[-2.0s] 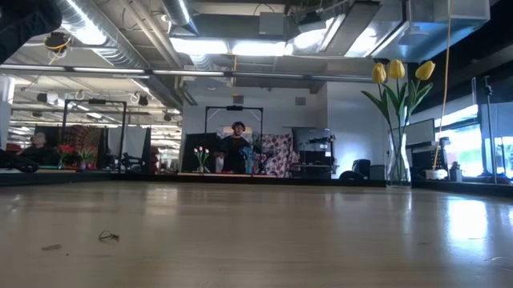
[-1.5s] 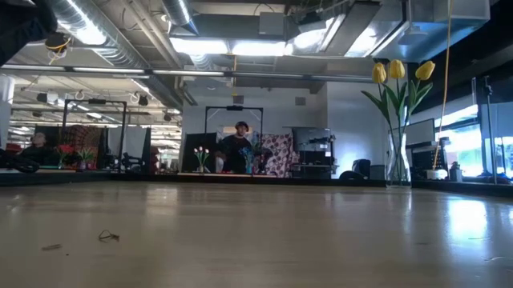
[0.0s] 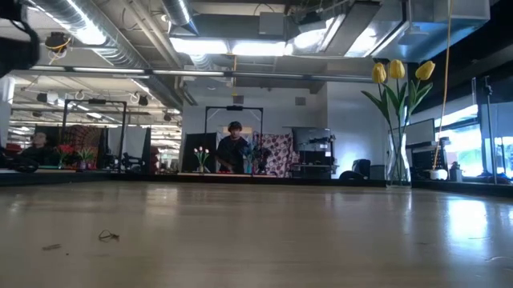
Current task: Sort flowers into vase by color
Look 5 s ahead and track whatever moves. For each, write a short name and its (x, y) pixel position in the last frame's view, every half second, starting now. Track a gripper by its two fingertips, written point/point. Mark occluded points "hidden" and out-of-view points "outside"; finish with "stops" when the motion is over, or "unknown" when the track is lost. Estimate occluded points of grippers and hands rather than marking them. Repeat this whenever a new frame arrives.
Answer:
robot's left gripper: outside outside (182, 43)/(181, 36) (186, 32)/(185, 26) (161, 61)/(159, 57) (139, 66)/(136, 62) (129, 74)/(125, 69) stops
robot's right gripper: outside (233, 13)/(238, 18) (313, 18)/(313, 18) (349, 46)/(348, 46) (408, 53)/(406, 53) (421, 61)/(419, 61) (423, 109)/(421, 108) stops

